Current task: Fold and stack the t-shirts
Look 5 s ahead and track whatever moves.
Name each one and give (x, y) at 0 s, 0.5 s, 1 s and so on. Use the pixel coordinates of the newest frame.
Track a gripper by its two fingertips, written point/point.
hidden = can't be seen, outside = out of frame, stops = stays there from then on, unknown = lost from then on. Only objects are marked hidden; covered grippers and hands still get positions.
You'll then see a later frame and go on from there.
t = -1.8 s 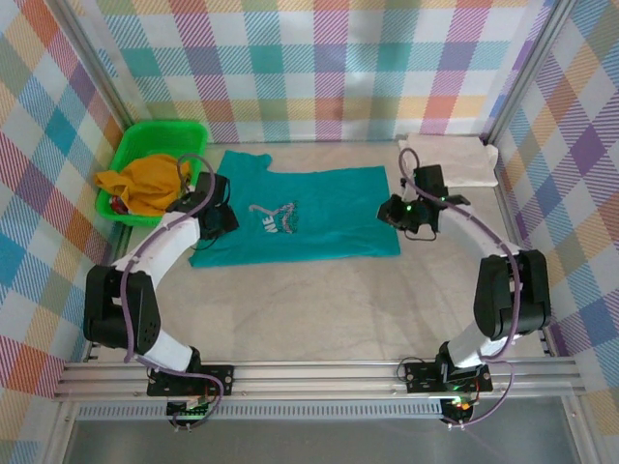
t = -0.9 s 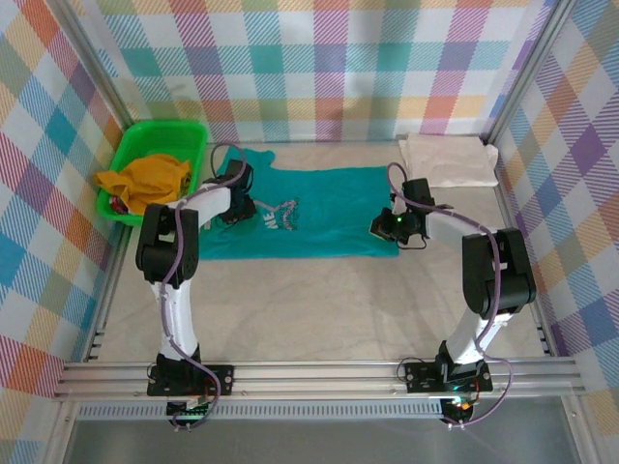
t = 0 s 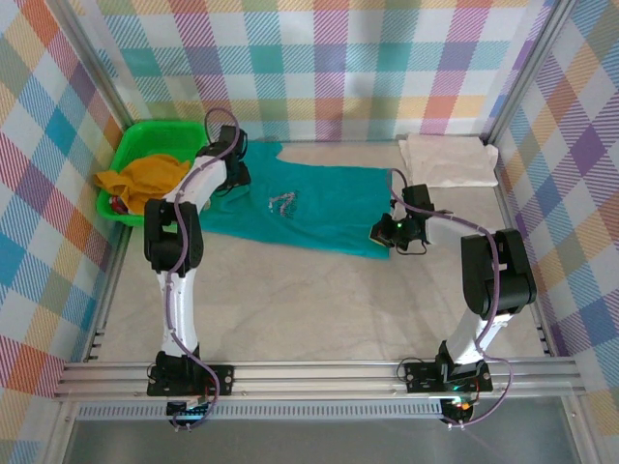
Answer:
teal t-shirt: (290, 198) (290, 198) (290, 199) (284, 215) (282, 220) (290, 228) (294, 231) (294, 229) stops
robot's left gripper: (223, 184)/(238, 180) (216, 213)/(231, 208) (225, 215)/(225, 215) (217, 241)/(218, 241) (206, 246)/(206, 246) (211, 270)/(211, 270) (215, 228)/(215, 228) (251, 238)/(252, 238) (242, 226)/(242, 226) (235, 217)/(236, 217) (221, 208)/(221, 208)
robot's right gripper: (371, 237)/(371, 237) (370, 237)/(371, 237) (370, 238)/(370, 238) (373, 248)/(374, 248) (377, 248)/(377, 248) (381, 264)/(381, 265) (385, 250)/(386, 250) (379, 258)/(379, 258) stops

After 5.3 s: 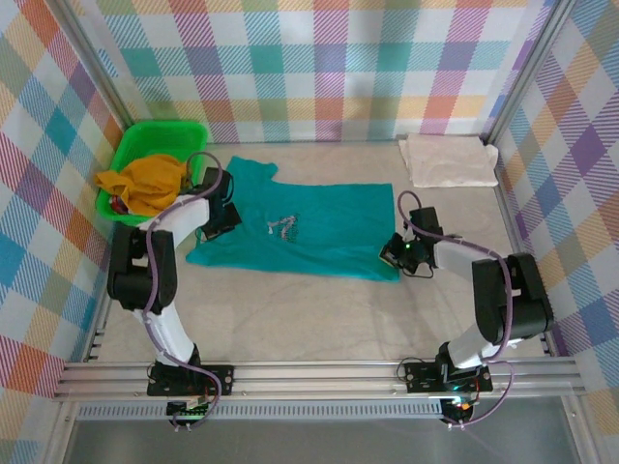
teal t-shirt: (296, 225) (295, 229) (297, 245) (298, 254) (298, 254) (298, 254) (298, 254) (298, 252) stops
robot's left gripper: (226, 228)/(226, 228) (229, 252)/(229, 252) (227, 291)/(227, 291) (226, 234)/(231, 231) (226, 195)/(238, 193) (216, 191)/(229, 186) (220, 191)/(232, 187) (227, 188)/(227, 188) (238, 186)/(238, 186) (242, 180)/(242, 180) (236, 177)/(236, 177)
robot's right gripper: (382, 256)/(382, 256) (376, 243)/(376, 243) (381, 264)/(382, 264) (392, 246)/(394, 248) (379, 206)/(384, 209) (378, 216)/(383, 219) (377, 213)/(381, 216) (376, 207)/(382, 211) (385, 192)/(392, 197) stops

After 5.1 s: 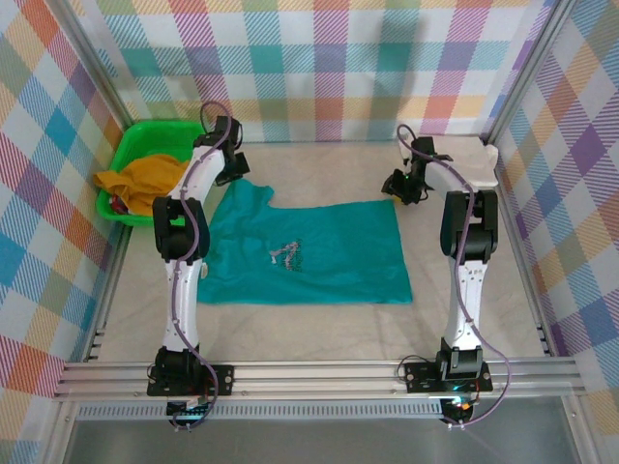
teal t-shirt: (299, 249) (299, 249) (299, 243) (299, 231) (301, 233) (300, 242) (302, 244) stops
robot's left gripper: (234, 177)/(235, 177) (227, 181)/(227, 181) (225, 177)/(225, 177) (232, 157)/(232, 157) (221, 177)/(221, 177) (214, 207)/(214, 207) (207, 212)/(207, 212) (205, 235)/(205, 235) (210, 211)/(210, 211) (213, 196)/(213, 196) (206, 223)/(206, 223)
robot's right gripper: (385, 193)/(393, 198) (390, 196)/(391, 198) (391, 193)/(392, 193) (398, 172)/(398, 172) (402, 172)/(402, 172) (405, 200)/(405, 200) (407, 196)/(408, 197) (405, 221)/(405, 221) (404, 192)/(404, 192) (402, 184)/(402, 185) (403, 211)/(404, 211)

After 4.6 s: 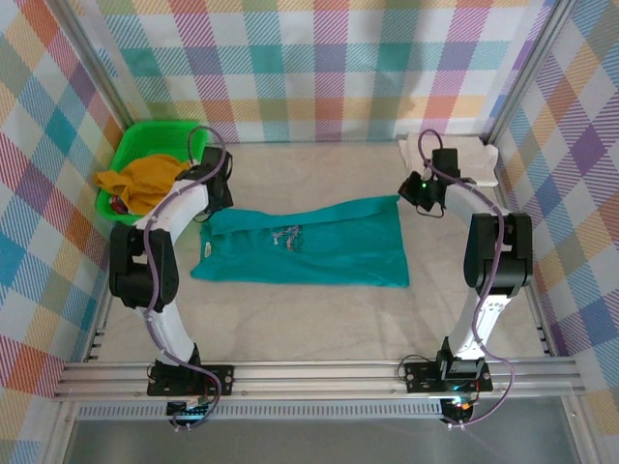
robot's left gripper: (211, 204)/(211, 204) (205, 222)/(205, 222) (202, 238)/(202, 238) (197, 251)/(206, 249) (229, 223)/(241, 222) (239, 229)/(241, 229) (237, 240)/(243, 239) (237, 244)/(240, 244) (243, 260)/(243, 260) (245, 251)/(245, 251) (235, 243)/(235, 243)
robot's right gripper: (402, 192)/(402, 192) (405, 207)/(405, 207) (406, 226)/(406, 226) (406, 235)/(411, 240) (392, 224)/(392, 224) (388, 226)/(389, 226) (388, 226)/(388, 226) (387, 227)/(388, 227) (383, 225)/(384, 225) (382, 225)/(382, 226) (376, 224)/(376, 224)

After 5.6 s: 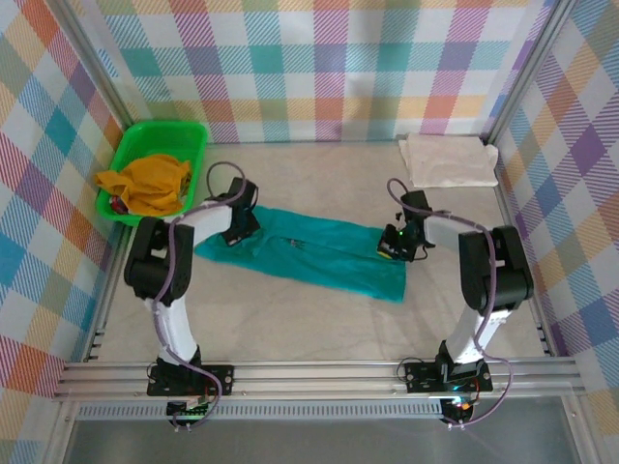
teal t-shirt: (304, 247) (310, 249) (314, 250) (314, 250) (314, 251) (314, 249) (314, 244) (311, 242) (310, 243) (310, 237) (309, 231)
robot's left gripper: (243, 234)/(243, 234) (279, 182)/(279, 182) (263, 186)/(267, 184) (275, 187)/(275, 187) (259, 195)/(259, 195) (258, 198)/(262, 196) (283, 176)/(286, 175) (255, 187)/(269, 180) (274, 207)/(279, 205) (291, 198)/(292, 198) (294, 184)/(298, 183)
robot's right gripper: (380, 252)/(380, 252) (355, 300)/(355, 301) (332, 244)/(333, 244) (334, 249)/(335, 249) (338, 250)/(339, 251) (335, 250)/(335, 250) (333, 259)/(333, 259) (331, 248)/(332, 248) (331, 243)/(331, 243) (330, 245)/(331, 245) (329, 230)/(329, 230)

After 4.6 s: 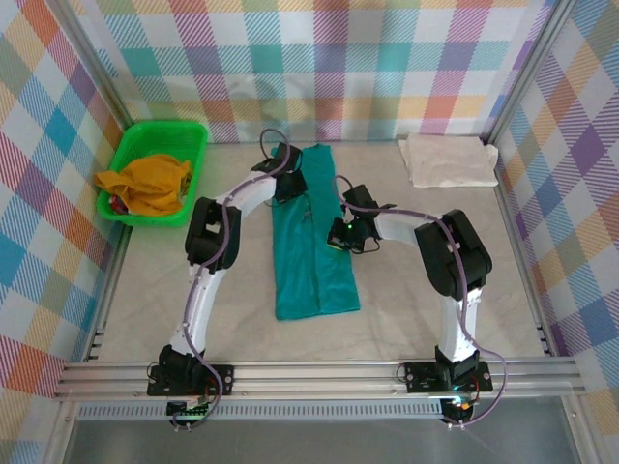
robot's left gripper: (296, 192)/(296, 191) (289, 188)/(294, 187) (259, 236)/(270, 232) (265, 300)/(276, 296) (272, 304)/(282, 300) (264, 308)/(274, 305) (268, 307)/(278, 303) (276, 303)/(283, 300) (278, 303)/(279, 302) stops
robot's right gripper: (330, 243)/(330, 244) (329, 229)/(329, 229) (344, 255)/(348, 257) (346, 289)/(355, 293) (347, 293)/(355, 297) (343, 295)/(352, 299) (343, 297)/(352, 300) (343, 297)/(352, 301) (346, 299)/(359, 303) (347, 295)/(360, 301) (345, 294)/(353, 297)

